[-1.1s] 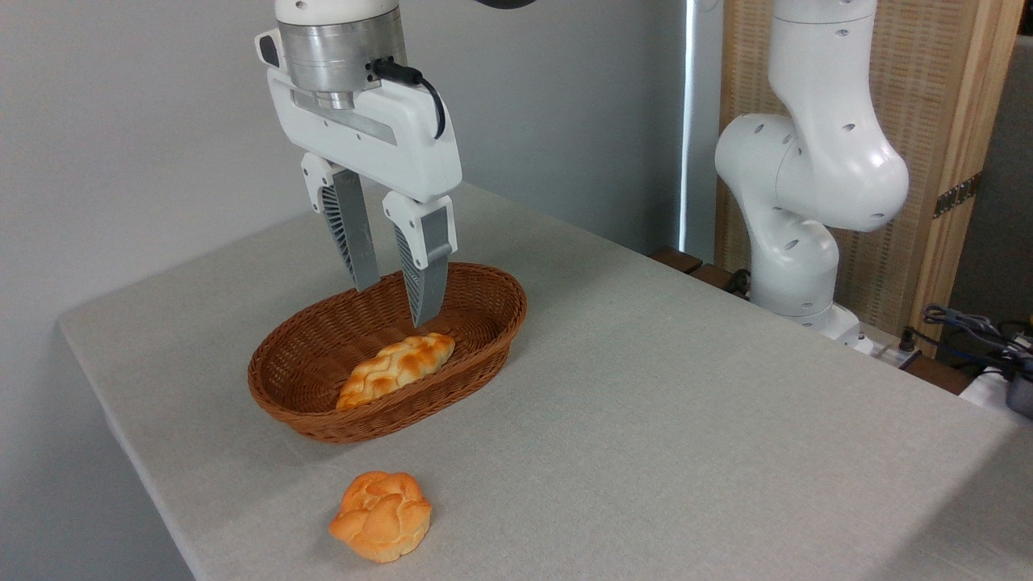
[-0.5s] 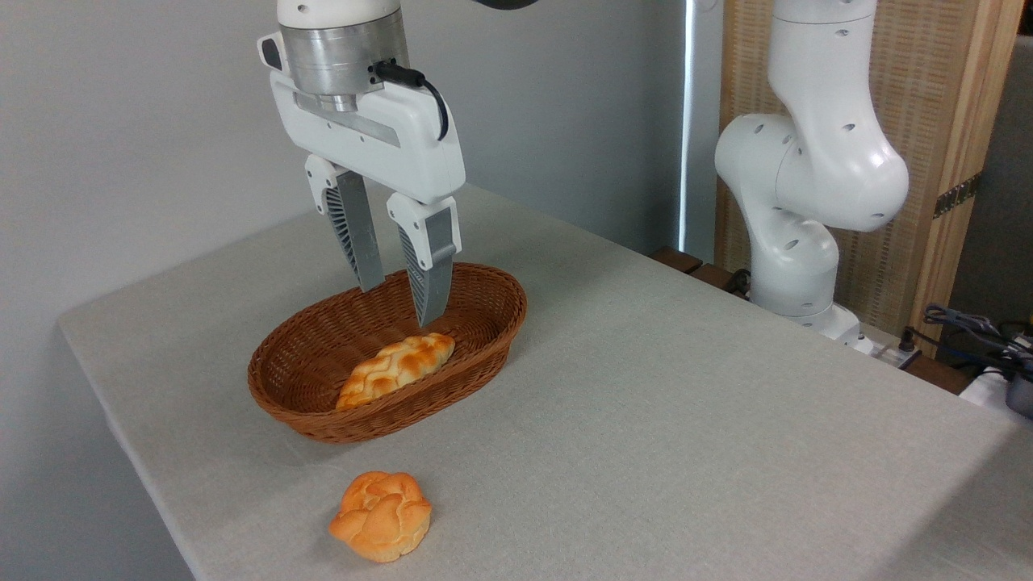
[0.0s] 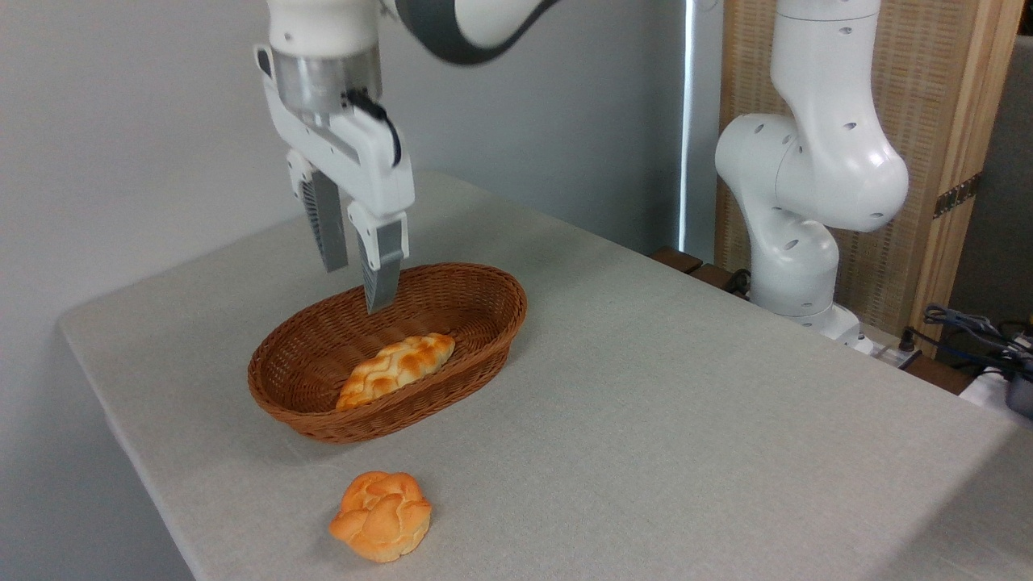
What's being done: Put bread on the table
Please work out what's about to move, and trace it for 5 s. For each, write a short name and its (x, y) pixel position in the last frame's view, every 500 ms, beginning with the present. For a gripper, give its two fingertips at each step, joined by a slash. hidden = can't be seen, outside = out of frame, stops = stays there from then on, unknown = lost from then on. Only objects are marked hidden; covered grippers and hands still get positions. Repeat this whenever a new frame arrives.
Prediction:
long braided bread loaf: (395, 373) (395, 373) (395, 373) (395, 373) (395, 373) (432, 386) (477, 402) (522, 418) (529, 429) (527, 438) (526, 444)
robot gripper: (336, 270)/(381, 310) (391, 320)/(424, 357) (387, 346)/(419, 381) (390, 356)/(417, 384) (393, 361)/(412, 381) (430, 368)/(449, 389) (474, 377)/(495, 399) (519, 386)/(541, 409) (515, 383)/(547, 413) (500, 378)/(542, 414) (460, 354)/(510, 394)

